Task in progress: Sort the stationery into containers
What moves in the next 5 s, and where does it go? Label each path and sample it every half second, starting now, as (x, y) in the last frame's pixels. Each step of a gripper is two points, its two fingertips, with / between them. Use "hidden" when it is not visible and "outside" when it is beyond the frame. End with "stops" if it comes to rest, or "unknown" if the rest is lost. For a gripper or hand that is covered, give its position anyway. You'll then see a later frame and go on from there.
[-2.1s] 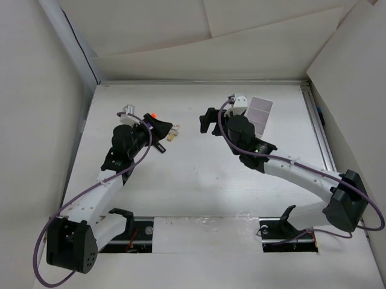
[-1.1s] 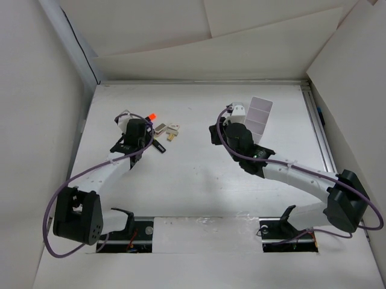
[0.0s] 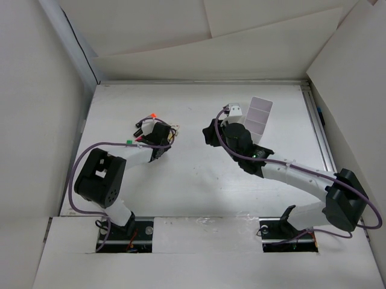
yellow-capped black highlighter: hidden hidden hidden hidden hidden hidden hidden hidden (162, 147) (176, 148) (180, 148)
robot's left gripper: (158, 148)/(164, 145) (157, 149)/(165, 144) (157, 149)/(166, 143) (158, 146)/(167, 141) (160, 145)/(167, 141) (158, 154)/(166, 150) (157, 150)/(164, 147) (158, 149)/(163, 148) (161, 156)/(166, 155) (173, 159)/(177, 159) (176, 158)/(180, 159)
robot's right gripper: (204, 129)/(210, 129) (203, 130)/(210, 129) (203, 131)/(209, 130) (202, 131)/(208, 130) (201, 131)/(209, 130) (201, 128)/(213, 126) (200, 129)/(211, 127) (201, 129)/(212, 127) (195, 134)/(204, 132) (179, 144)/(187, 143) (177, 144)/(179, 144)

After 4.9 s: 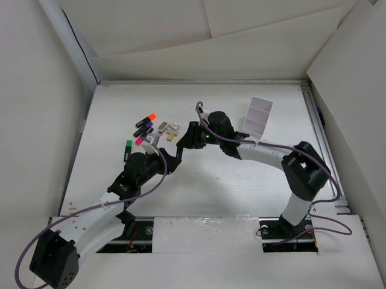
yellow-capped black highlighter: (180, 149) (183, 146) (251, 92) hidden hidden (254, 108) stops
robot's left gripper: (176, 158)/(180, 159) (173, 157)/(185, 159) (166, 156)/(180, 155) (165, 157)/(179, 156) (158, 159)/(171, 155) (147, 146)/(158, 139) (124, 153)/(133, 143) (124, 159)/(134, 151) (122, 153)/(132, 145) (121, 152)/(132, 146) (128, 149)/(133, 146)
robot's right gripper: (177, 144)/(180, 144) (182, 137)/(183, 137) (255, 85)/(257, 87) (267, 90)/(269, 91) (260, 92)/(269, 97) (243, 106)/(243, 106) (231, 120)/(234, 121) (231, 122)/(235, 123) (231, 121)/(235, 122) stops

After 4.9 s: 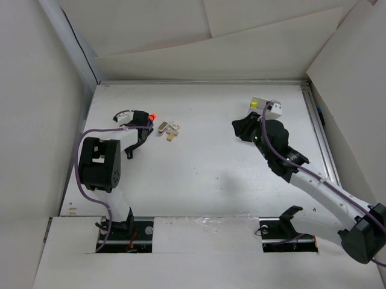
green-capped black highlighter: (130, 149) (132, 149) hidden hidden (176, 135) (185, 143) (186, 142) (186, 142) (187, 140) (214, 119) hidden
robot's left gripper: (126, 149)/(133, 145) (130, 155)/(135, 151) (134, 158)/(138, 155) (154, 148)/(159, 146) (174, 142)/(178, 142) (182, 145)/(185, 146) (185, 145)/(188, 146) (183, 144)/(187, 145) (179, 142)/(191, 145) stops
robot's right gripper: (233, 121)/(237, 122) (236, 120)/(242, 121) (234, 120)/(242, 121) (212, 128)/(223, 126) (193, 127)/(204, 125) (180, 127)/(188, 126) (181, 127)/(188, 126) (184, 129)/(185, 129) (185, 127)/(187, 127) (214, 107)/(216, 108) (270, 88)/(272, 89)

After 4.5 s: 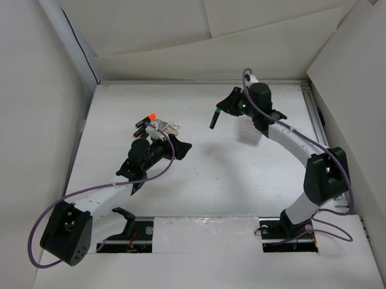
green-capped black highlighter: (215, 118) hidden hidden hidden (264, 112) (264, 112) (264, 112) (264, 112) hidden hidden hidden
robot's left gripper: (178, 141)/(191, 144) (178, 141)/(191, 144) (176, 142)/(189, 144) (171, 142)/(185, 143) (157, 144)/(168, 140) (136, 142)/(147, 134) (137, 142)/(148, 135) (135, 139)/(147, 133) (137, 137)/(149, 135) (138, 133)/(149, 134) (143, 136)/(149, 136)
robot's right gripper: (218, 105)/(220, 105) (272, 87)/(273, 89) (273, 88)/(275, 89) (263, 90)/(271, 95) (238, 105)/(238, 105) (218, 124)/(225, 125) (218, 127)/(226, 128) (218, 125)/(226, 125) (222, 124)/(230, 125) stops

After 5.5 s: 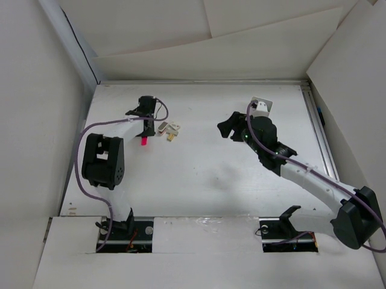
pink-capped black highlighter: (145, 135) (148, 129) hidden (192, 146) (192, 146) (195, 142) (246, 103) (271, 91) hidden hidden hidden
robot's left gripper: (143, 135)/(148, 135) (146, 127)/(151, 125) (183, 138)/(189, 137) (188, 144)/(192, 144) (190, 143)/(195, 144) (186, 141)/(198, 143) (180, 138)/(193, 141) (182, 141)/(195, 143) (181, 140)/(194, 142) (177, 140)/(191, 141) (166, 140)/(179, 137)
robot's right gripper: (219, 124)/(231, 125) (210, 133)/(221, 133) (203, 135)/(211, 134) (193, 130)/(201, 131) (188, 133)/(191, 134) (191, 130)/(193, 130) (249, 91)/(250, 92) (280, 81)/(282, 83) (272, 88)/(274, 89) (265, 88)/(274, 93) (251, 97)/(256, 99)

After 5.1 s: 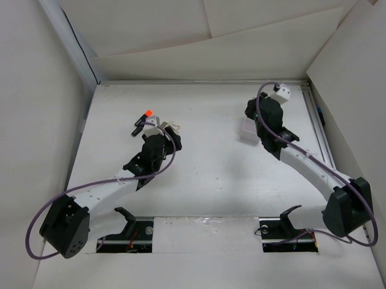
purple-capped black highlighter: (141, 128) hidden hidden (141, 128) (141, 128) (142, 127) (150, 121) (184, 128) (198, 137) (203, 141) (206, 143)
orange-capped black highlighter: (143, 118) hidden hidden (144, 118) hidden (124, 109) stops
robot's left gripper: (165, 139)/(179, 136) (146, 130)/(155, 125) (143, 127)/(150, 124) (133, 128)/(143, 128) (136, 127)/(146, 128) (140, 127)/(144, 127) (148, 124)/(153, 125) (184, 120)/(188, 121) (204, 137)/(208, 139) (206, 142)/(209, 143) (206, 140)/(210, 142)
robot's right gripper: (251, 101)/(252, 101) (233, 123)/(233, 123) (226, 126)/(233, 128) (229, 125)/(236, 127) (229, 125)/(236, 127) (228, 125)/(235, 127) (228, 125)/(236, 126) (217, 131)/(227, 130) (212, 128)/(223, 128) (202, 129)/(212, 130) (202, 131)/(205, 131)

